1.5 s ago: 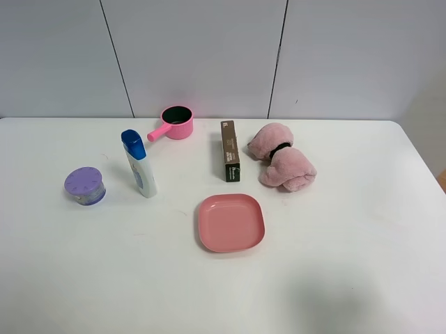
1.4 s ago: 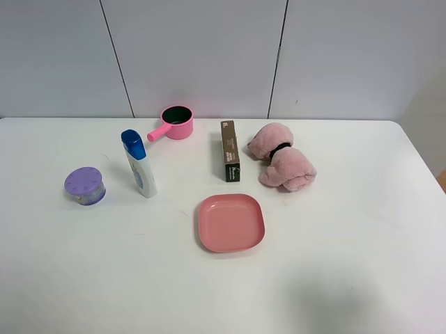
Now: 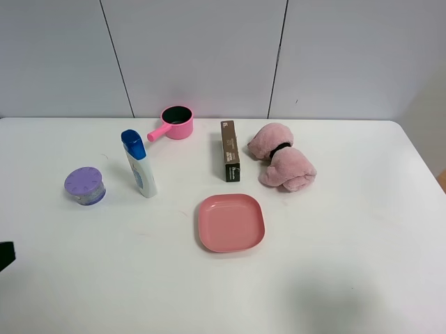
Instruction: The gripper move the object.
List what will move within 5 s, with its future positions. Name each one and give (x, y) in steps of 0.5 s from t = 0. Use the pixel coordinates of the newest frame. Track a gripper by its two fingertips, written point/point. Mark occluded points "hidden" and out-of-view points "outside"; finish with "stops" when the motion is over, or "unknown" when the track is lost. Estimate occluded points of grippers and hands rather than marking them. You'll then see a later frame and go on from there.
black two-finger gripper: (14, 250)/(0, 250) (38, 216)/(8, 218) (61, 183)/(16, 186) (89, 168)/(39, 169) (112, 176)/(69, 163) (124, 191)/(86, 177) (126, 177)/(89, 162) (131, 171)/(97, 158) (139, 166)/(111, 152) (126, 147)/(91, 136) (114, 133)/(72, 118)

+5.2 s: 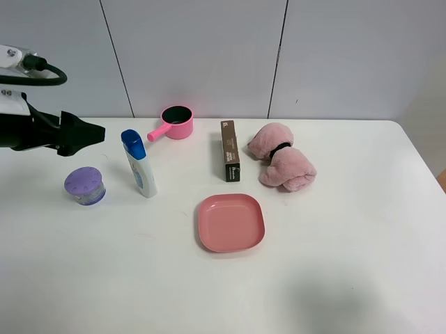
black two-finger gripper: (105, 134)/(60, 122) (104, 142)/(55, 135) (103, 151)/(49, 148) (114, 160)/(62, 158) (129, 170)/(80, 166) (144, 180)/(99, 174) (153, 177)/(110, 172) (161, 169)/(119, 165) (169, 162)/(128, 158) (170, 159)/(137, 157) (169, 158)/(143, 156)

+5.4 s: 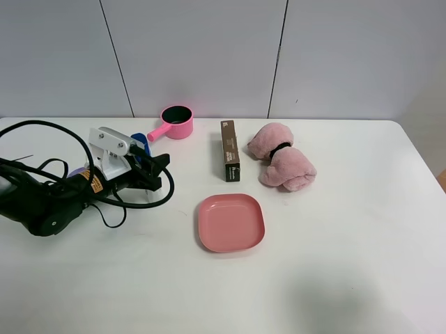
white shampoo bottle with blue cap: (144, 166) (156, 142) (171, 126) (215, 129) (256, 169) (263, 162) (282, 152) (304, 149) (307, 157) (311, 166) (313, 174)
black two-finger gripper: (169, 158)/(145, 156) (184, 140)/(163, 130) (204, 127)/(189, 109) (247, 117)/(223, 107) (297, 160)/(277, 144) (300, 147)/(282, 133) (319, 133)/(302, 121) (342, 130)/(323, 119) (343, 139)/(325, 129) (344, 148)/(326, 138) (344, 158)/(328, 147)

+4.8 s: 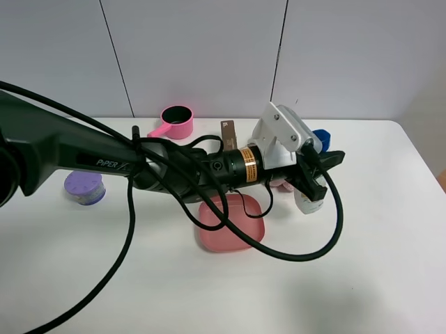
white shampoo bottle with blue cap: (313, 172) (312, 178) (309, 188) (305, 196) stops
black two-finger gripper: (344, 154)/(328, 144) (345, 164)/(329, 154) (341, 177)/(326, 167) (336, 187)/(322, 177) (336, 187)/(322, 177) (339, 191)/(318, 166) (329, 191)/(299, 153) (310, 187)/(274, 144) (290, 184)/(248, 135) (182, 122)/(146, 77) (22, 32)/(0, 10)

